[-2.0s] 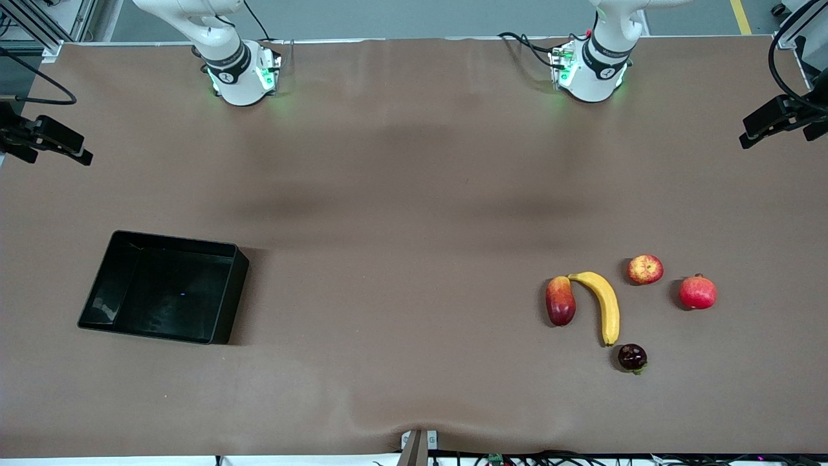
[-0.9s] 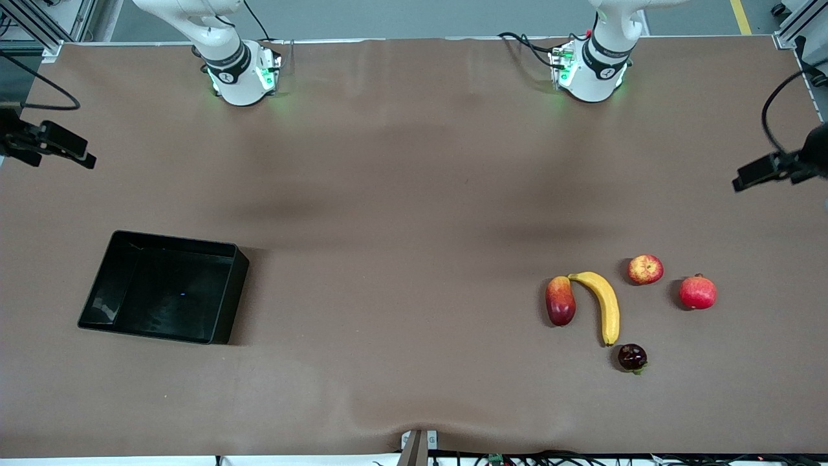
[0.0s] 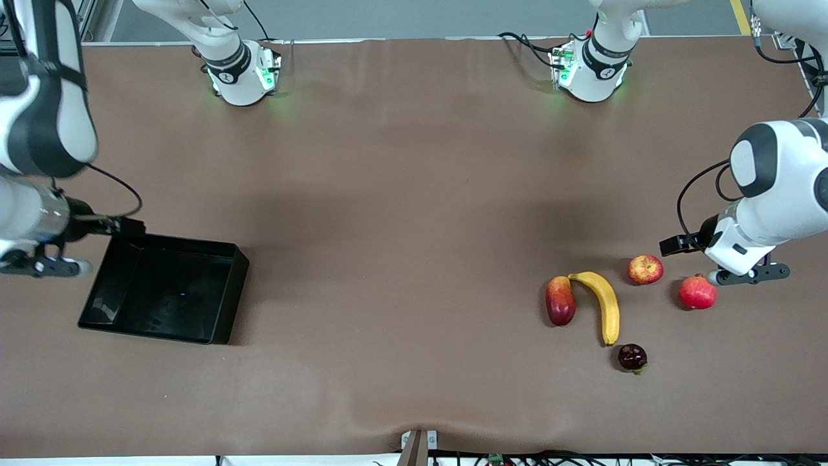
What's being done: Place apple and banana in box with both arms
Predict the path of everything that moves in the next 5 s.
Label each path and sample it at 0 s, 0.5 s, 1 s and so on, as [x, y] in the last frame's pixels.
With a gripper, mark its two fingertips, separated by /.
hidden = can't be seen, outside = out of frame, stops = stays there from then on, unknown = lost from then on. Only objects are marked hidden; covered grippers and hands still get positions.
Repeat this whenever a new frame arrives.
black box: [164, 287] [164, 287] [164, 287] [164, 287] [164, 287] [164, 287] [165, 287] [179, 284] [261, 281] [369, 261] [437, 239]
red-yellow apple: [646, 269] [646, 269] [646, 269] [646, 269] [646, 269] [646, 269] [646, 269] [646, 269] [646, 268] [653, 249] [616, 241]
robot's left gripper: [664, 252]/[704, 247] [664, 250]/[703, 244] [658, 257]/[694, 252] [648, 264]/[683, 258] [642, 271]/[677, 266] [636, 273]/[669, 267] [633, 274]/[666, 269] [634, 274]/[660, 270] [634, 272]/[659, 268] [644, 254]/[672, 250] [604, 246]/[632, 239]
robot's right gripper: [96, 228]/[140, 230] [72, 249]/[113, 256] [70, 250]/[108, 255] [84, 264]/[120, 266] [92, 278]/[125, 280] [110, 279]/[128, 281] [119, 279]/[120, 279] [119, 283]/[120, 283] [207, 285]/[208, 285] [313, 261]/[314, 261] [373, 241]/[374, 241]

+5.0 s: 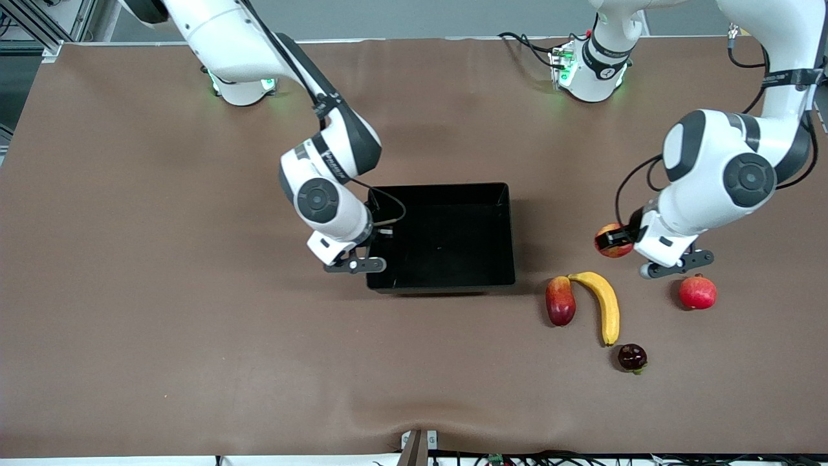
red-yellow apple: [615, 241] [567, 239] [512, 237] [480, 238] hidden [474, 239] stops
yellow banana: [603, 303] [603, 303] [603, 303] [603, 303] [603, 303] [603, 303] [603, 303] [603, 303] [603, 303] [603, 303] [608, 283]
robot's left gripper: [602, 246]/[630, 239] [557, 246]/[584, 234] [495, 247]/[519, 232] [466, 245]/[488, 230] [462, 250]/[484, 236] [479, 260]/[511, 241] [572, 273]/[612, 256] [622, 294]/[656, 278] [600, 302]/[625, 289] [597, 297]/[609, 291] [603, 276]/[618, 270]
robot's right gripper: [374, 240]/[375, 240] [386, 236]/[390, 236] [372, 238]/[401, 240] [325, 255]/[361, 261] [222, 257]/[261, 261] [118, 225]/[159, 228] [65, 172]/[111, 175] [55, 166]/[105, 168] [50, 156]/[100, 160] [38, 155]/[89, 159] [34, 160]/[85, 164]

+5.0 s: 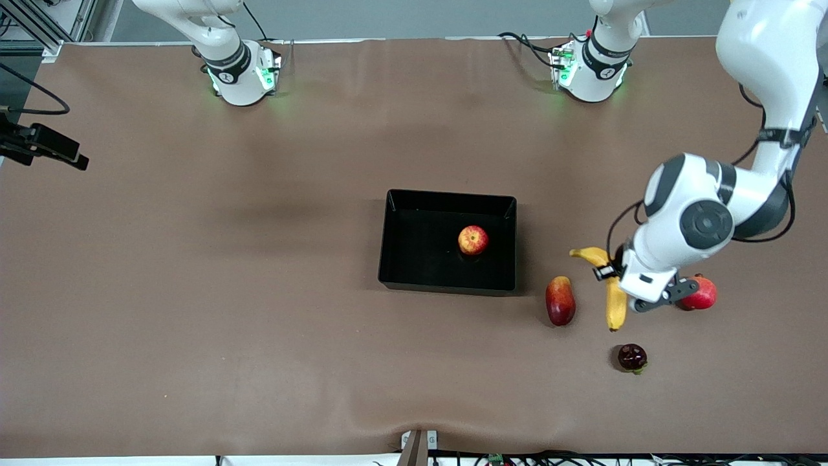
yellow banana: [608, 282] [533, 267] [459, 253] [441, 250] [425, 249] stops
robot's left gripper: [601, 275]/[616, 269] [516, 254]/[531, 246] [451, 246]/[464, 238] [421, 240]/[434, 232] [418, 242]/[431, 234] [415, 259]/[444, 240] [512, 258]/[550, 235] [620, 227]/[669, 209] [685, 192]/[741, 177] [698, 168]/[756, 159] [682, 155]/[736, 148]

